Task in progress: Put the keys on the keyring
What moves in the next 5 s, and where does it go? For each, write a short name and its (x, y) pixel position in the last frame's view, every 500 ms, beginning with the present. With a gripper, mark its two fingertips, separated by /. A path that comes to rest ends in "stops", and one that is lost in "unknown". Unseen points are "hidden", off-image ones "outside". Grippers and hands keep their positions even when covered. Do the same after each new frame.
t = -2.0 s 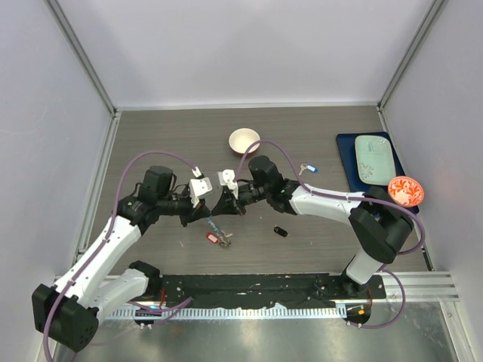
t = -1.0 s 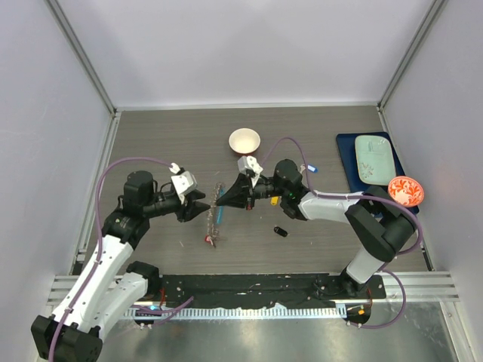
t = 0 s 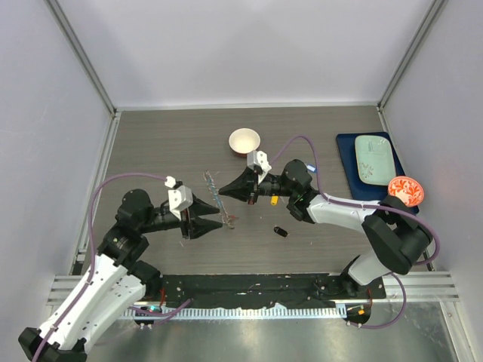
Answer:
large keyring with blue grip: (217, 198) (223, 204) (223, 205) (223, 206) (222, 206) (223, 204) (223, 198) (225, 210) (226, 209) stops
key with red tag: (232, 220) (226, 237) (228, 239) (231, 240) (229, 239) (224, 233) (233, 224) (229, 243) (237, 242) (230, 238) (229, 245)
robot's left gripper: (219, 210)/(222, 222) (208, 193)/(216, 204) (218, 193)/(222, 203) (218, 202)/(222, 212) (220, 208)/(220, 209) (223, 213)/(224, 216) (225, 209)/(229, 222) (210, 188)/(216, 199) (220, 196)/(224, 205) (221, 196)/(223, 201) (223, 197)/(224, 199)
robot's right gripper: (219, 191)/(219, 191) (223, 194)/(223, 194) (225, 200)/(225, 200) (225, 201)/(225, 201) (225, 199)/(225, 199) (225, 196)/(225, 196) (226, 191)/(226, 191) (225, 196)/(225, 196) stops

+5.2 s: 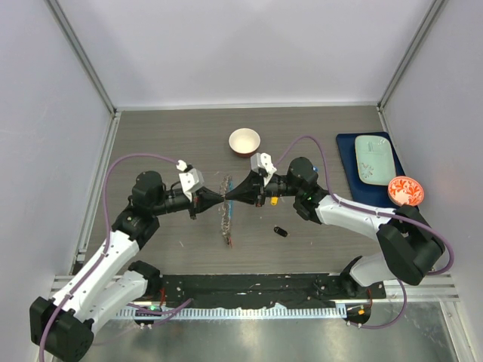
large keyring with blue grip: (227, 204) (214, 209) (206, 215) (201, 219) stops
key with red tag: (229, 241) (225, 235) (212, 239) (204, 241) stops
key with black tag: (281, 232) (281, 232) (281, 232) (280, 232) (277, 233) (262, 231) (255, 230) stops
robot's left gripper: (224, 198)/(224, 198) (212, 206)/(212, 206) (200, 207)/(200, 207) (195, 205)/(195, 205) stops
robot's right gripper: (225, 196)/(225, 196) (224, 197)/(228, 175) (242, 187)/(259, 176) (266, 206)/(289, 203) (273, 234)/(296, 234) (242, 230)/(262, 226) (253, 230)/(264, 224) (256, 236)/(261, 233) (257, 232)/(264, 228) (263, 215)/(276, 210) (269, 188)/(290, 185)

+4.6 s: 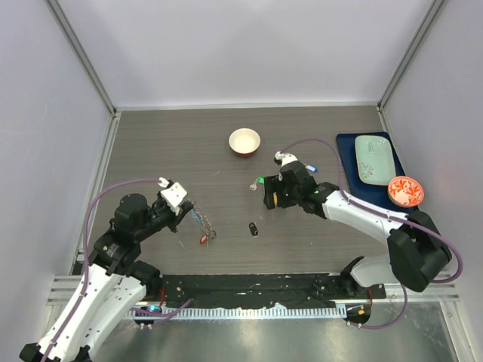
key with yellow tag: (275, 199) (275, 199) (275, 199) (275, 200) (272, 200) (266, 190) (275, 205) (272, 213) (261, 209) stops
robot's right gripper: (265, 202)/(284, 198) (270, 189)/(290, 187) (270, 187)/(280, 187) (275, 190)/(275, 190) (270, 193)/(270, 193) (262, 179)/(262, 179) (275, 199)/(275, 199) (264, 207)/(264, 207) (251, 200)/(255, 198) (242, 174)/(254, 168) (254, 201)/(261, 197)

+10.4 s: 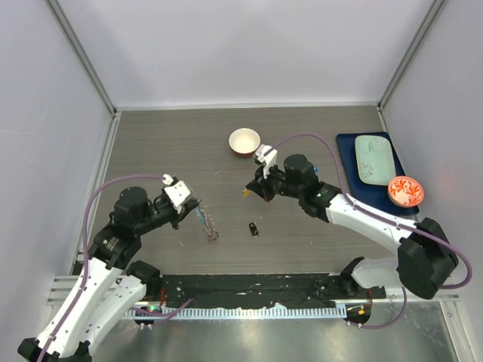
large keyring with blue grip: (203, 214) (225, 195) (229, 215) (220, 216) (224, 216) (227, 216) (227, 216) (226, 216) (226, 214) (229, 216) (232, 217)
key with red tag: (211, 238) (228, 226) (218, 241) (217, 243) (225, 245) (232, 247) (233, 246) (233, 243) (235, 243) (237, 243) (239, 243)
key with yellow tag: (247, 192) (251, 188) (241, 206) (235, 216) (233, 217) (231, 218) (230, 220) (230, 223) (235, 209) stops
robot's left gripper: (198, 202)/(199, 202) (222, 188)/(222, 189) (225, 211)/(225, 211) (221, 215)/(221, 215) (222, 214)/(222, 214) (223, 215)/(223, 215) (224, 213)/(224, 213) (224, 210)/(224, 210) (224, 212)/(224, 212) (228, 213)/(228, 213) (230, 210)/(230, 210)
robot's right gripper: (247, 186)/(247, 186) (250, 179)/(250, 179) (240, 200)/(240, 200) (233, 211)/(233, 211) (231, 213)/(231, 213) (231, 213)/(231, 213) (230, 216)/(230, 216) (228, 218)/(228, 218) (233, 204)/(233, 204) stops

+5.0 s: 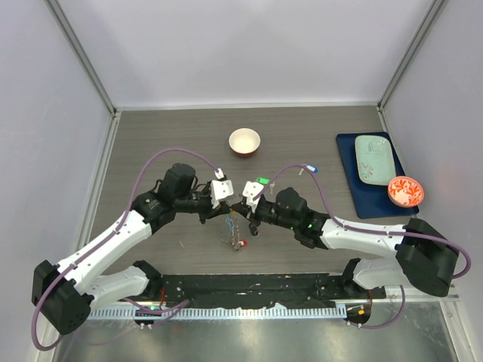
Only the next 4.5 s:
large keyring with blue grip: (232, 217) (232, 213) (227, 200) (225, 204) (228, 210) stops
key with red tag: (239, 243) (241, 241) (229, 229) (228, 229) (234, 235) (233, 237) (234, 237) (239, 239) stops
robot's left gripper: (230, 210)/(230, 210) (231, 204)/(231, 204) (226, 192)/(226, 192) (225, 195)/(225, 195) (227, 200)/(227, 200) (228, 204)/(228, 204) stops

